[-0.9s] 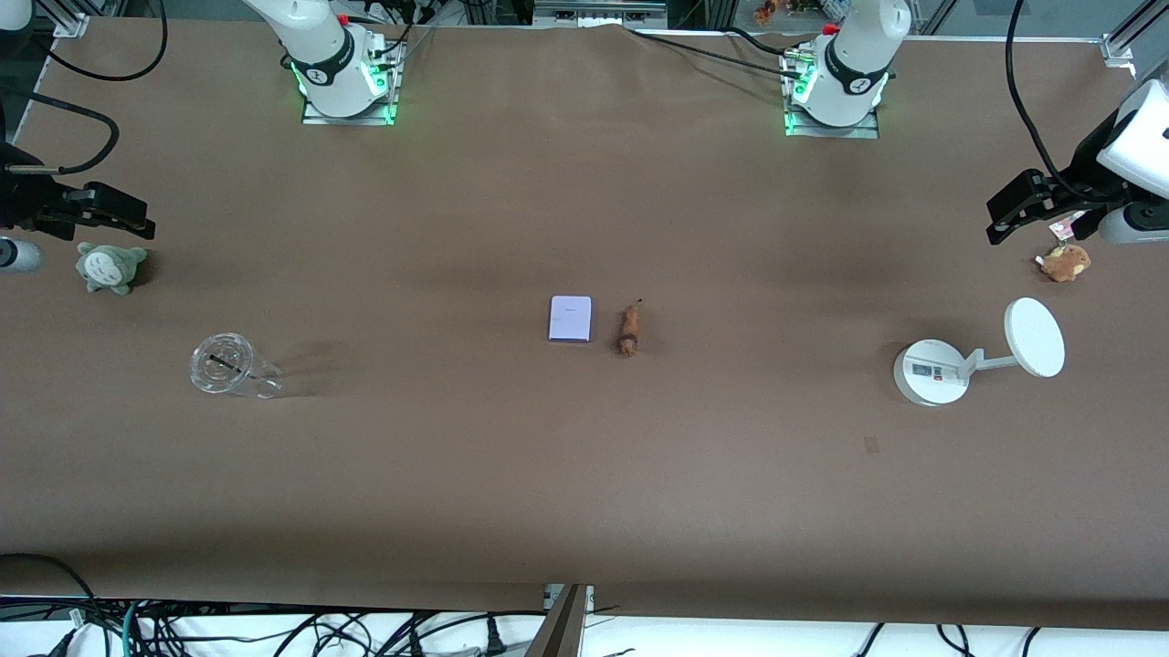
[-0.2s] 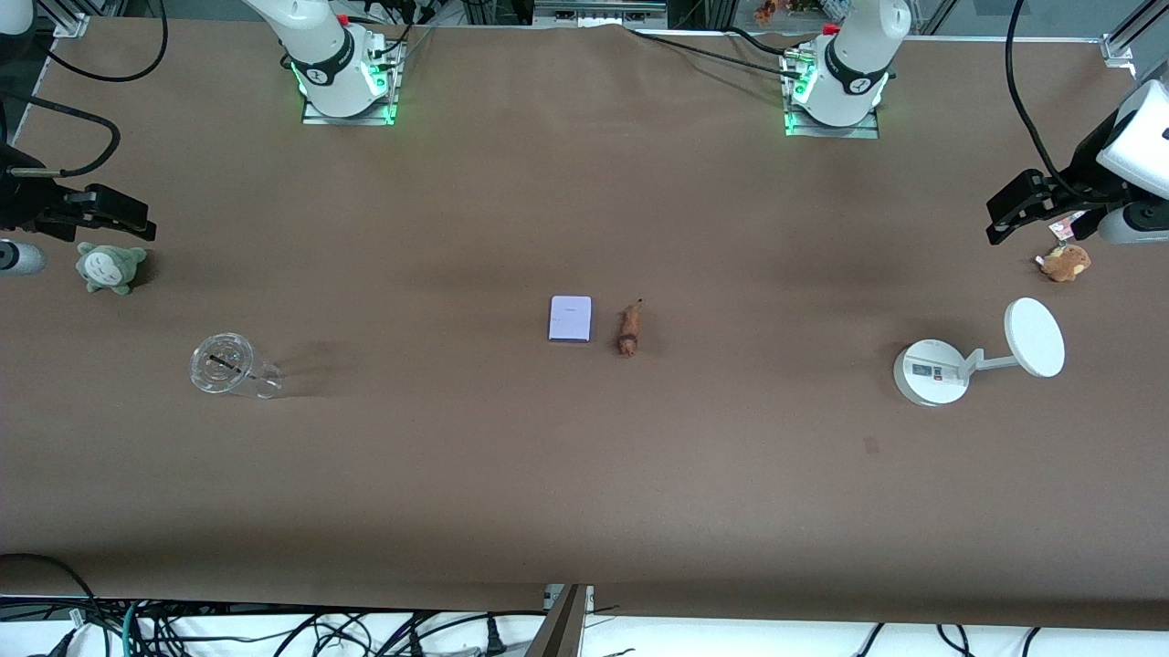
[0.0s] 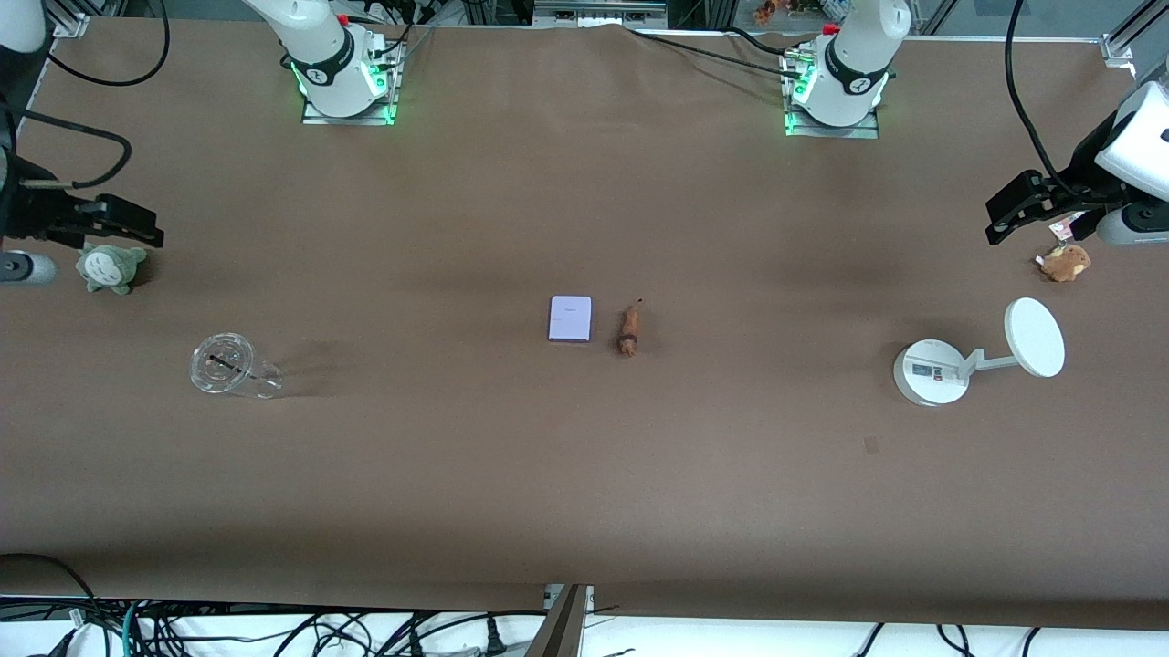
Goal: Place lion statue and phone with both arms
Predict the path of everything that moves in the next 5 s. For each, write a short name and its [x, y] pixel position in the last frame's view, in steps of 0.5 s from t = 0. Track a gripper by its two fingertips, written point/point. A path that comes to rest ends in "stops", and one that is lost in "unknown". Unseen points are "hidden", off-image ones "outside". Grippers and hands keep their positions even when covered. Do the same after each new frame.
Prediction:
robot's left gripper: [990, 238]/[1069, 234] [958, 248]/[1033, 246] [805, 295]/[868, 302] [652, 320]/[707, 319] [616, 322]/[666, 327] [606, 328]/[654, 334] [615, 335]/[642, 338] [684, 348]/[704, 348] [810, 381]/[832, 380] [842, 396]/[863, 396] [851, 390]/[871, 390]
robot's right gripper: [87, 242]/[158, 241] [149, 280]/[217, 275] [180, 303]/[247, 295] [252, 362]/[311, 356] [312, 370]/[369, 369] [348, 374]/[402, 371] [380, 371]/[433, 370] [447, 365]/[497, 369] [527, 333]/[575, 337] [544, 328]/[590, 332] [545, 326]/[591, 329]

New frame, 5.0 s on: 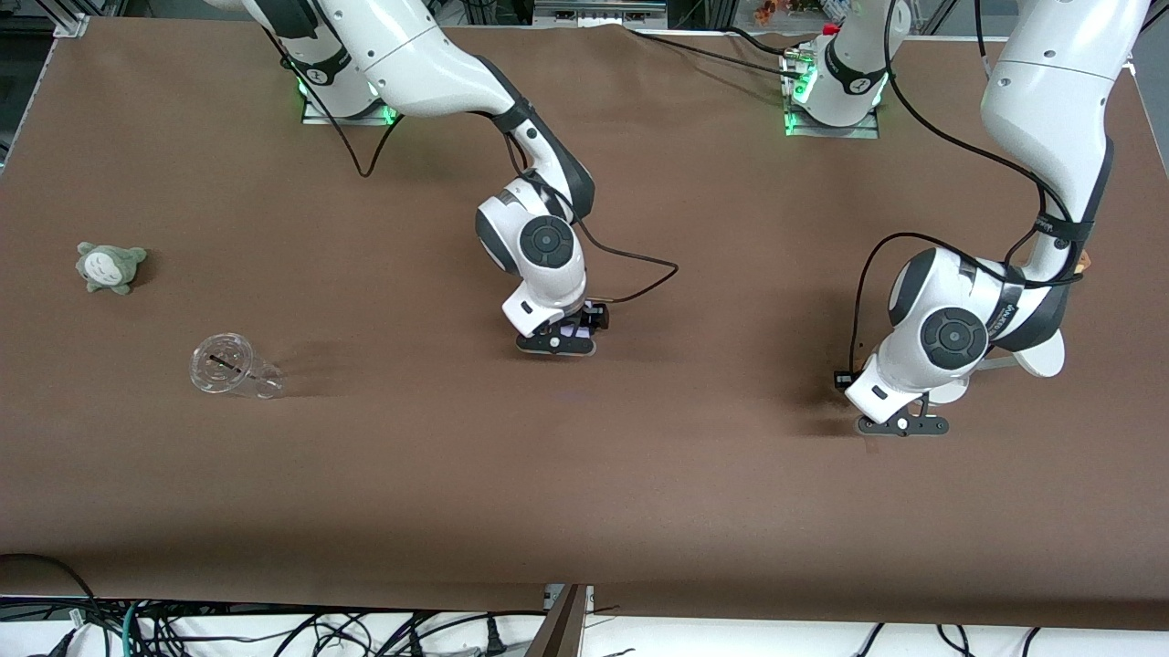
lavender folded phone: [570, 318] [570, 318] [499, 358] [402, 381] [345, 383] [338, 381] stops
robot's left gripper: [851, 391]/[871, 391] [855, 387]/[875, 387] [853, 387]/[881, 386] [863, 380]/[920, 379] [885, 329]/[953, 328] [947, 290]/[1022, 297] [994, 247]/[1077, 255] [1008, 242]/[1094, 245] [985, 241]/[1063, 244] stops
robot's right gripper: [545, 326]/[591, 330] [550, 326]/[590, 328] [510, 360]/[552, 362] [359, 394]/[403, 393] [323, 393]/[365, 392] [317, 390]/[359, 389] [314, 389]/[356, 387] [281, 408]/[336, 404] [193, 364]/[259, 363] [128, 280]/[198, 285] [106, 237]/[177, 241]

